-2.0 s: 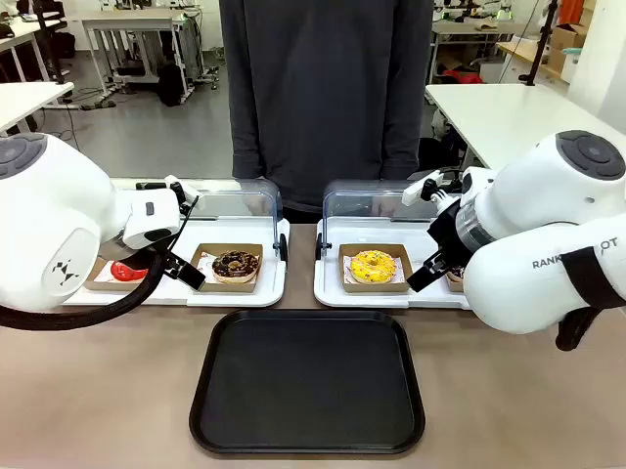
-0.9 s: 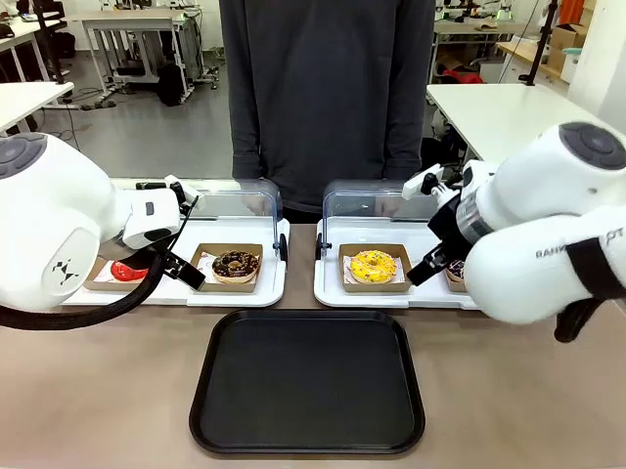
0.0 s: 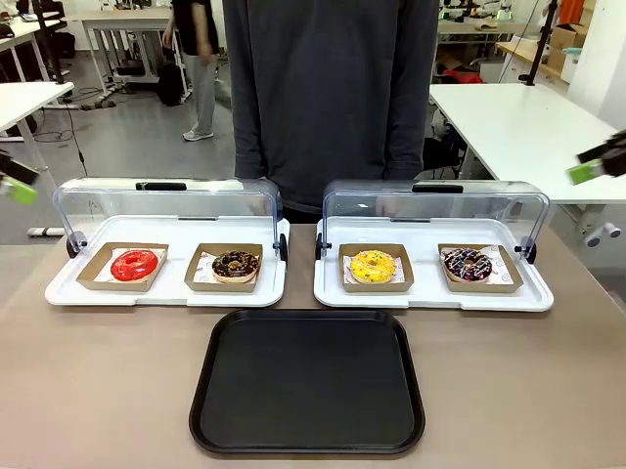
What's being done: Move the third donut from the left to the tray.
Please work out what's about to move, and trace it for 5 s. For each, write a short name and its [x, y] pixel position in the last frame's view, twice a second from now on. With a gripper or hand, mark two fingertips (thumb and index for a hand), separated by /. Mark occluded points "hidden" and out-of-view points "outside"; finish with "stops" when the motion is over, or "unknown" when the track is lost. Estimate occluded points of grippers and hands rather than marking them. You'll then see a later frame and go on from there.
robot's left gripper: [43, 206]/[45, 185] outside/[10, 182] [13, 202]/[26, 182] stops
robot's right gripper: [576, 165]/[566, 178] outside outside stops

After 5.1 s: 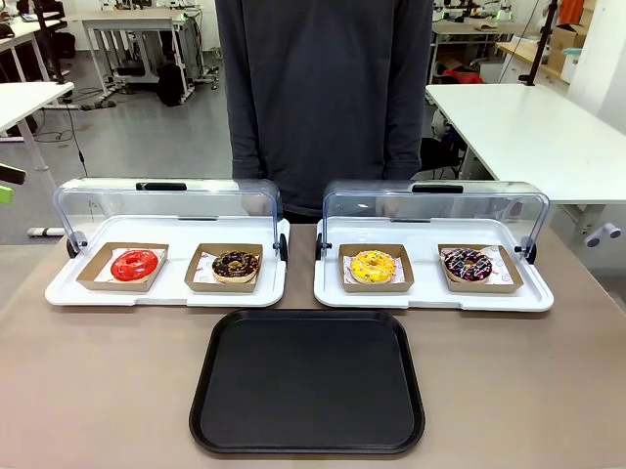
hand on the left: [262, 209]/[255, 219] [262, 209]/[255, 219] [263, 209]/[256, 219] [260, 209]/[253, 219] [251, 210]/[244, 220] [237, 210]/[229, 220] [241, 210]/[233, 219] [258, 209]/[250, 219] stops
hand on the right: [379, 210]/[386, 220] [379, 210]/[386, 220] [379, 210]/[386, 220] [378, 131]/[376, 158] [364, 160]/[367, 189] [364, 161]/[367, 191] [364, 161]/[367, 191] [364, 161]/[367, 191] [366, 160]/[366, 191] stops
robot's right gripper: outside outside outside outside outside outside outside outside [566, 130]/[577, 155] [479, 183]/[488, 229] [422, 213]/[419, 260]

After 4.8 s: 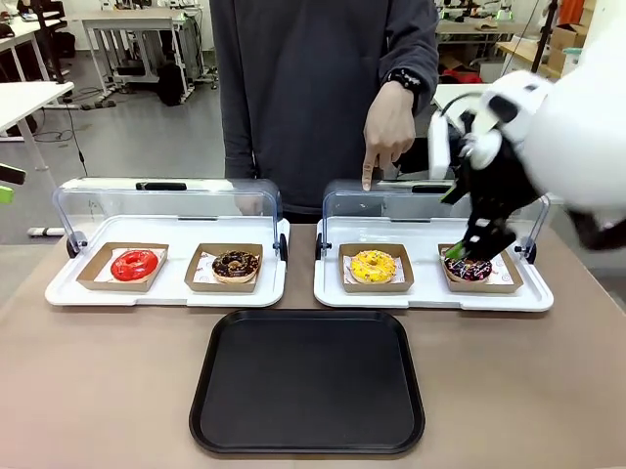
hand on the right: [371, 159]/[366, 191] [370, 159]/[366, 191] [369, 160]/[366, 191] [370, 160]/[366, 191] [370, 160]/[366, 191] [370, 160]/[366, 191] [370, 160]/[366, 191] [370, 160]/[366, 191] [370, 160]/[366, 191] [363, 153]/[363, 182] [355, 176]/[360, 192]
robot's right gripper: [440, 208]/[441, 257] [414, 227]/[409, 272] [413, 227]/[408, 272] [417, 235]/[413, 277] [399, 245]/[397, 285] [395, 253]/[395, 291] [400, 258]/[400, 295] [399, 273]/[399, 292] [400, 278]/[400, 293] [400, 286]/[400, 286] [400, 286]/[400, 286]

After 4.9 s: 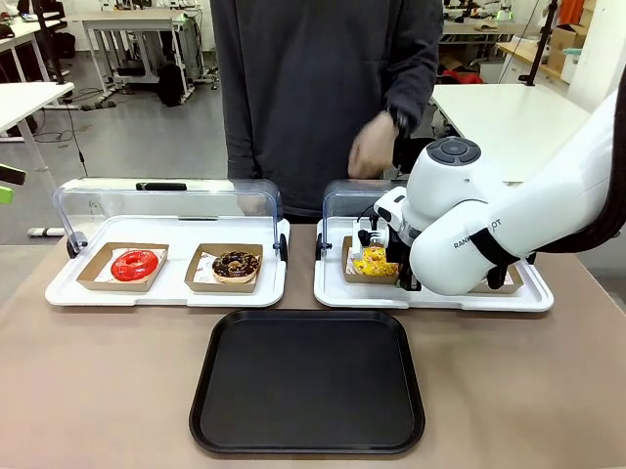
yellow donut in cardboard box: [379, 260] [378, 252] [377, 245] [363, 263] [332, 307] [307, 346] [304, 359] stops
hand on the right: [350, 170]/[356, 188] [372, 198]/[378, 210] [380, 209]/[387, 219] [378, 209]/[385, 219] [377, 209]/[384, 219] [377, 209]/[383, 219] [377, 209]/[383, 218] [377, 208]/[383, 218] [377, 208]/[383, 218] outside outside
robot's right gripper: [400, 286]/[400, 286] [400, 283]/[400, 283] [405, 266]/[405, 266] [398, 296]/[398, 297] [360, 335]/[360, 336] [337, 383]/[337, 384] [335, 399]/[335, 400] [336, 390]/[336, 411] [340, 378]/[340, 407] [349, 340]/[348, 396] [356, 329]/[360, 388]

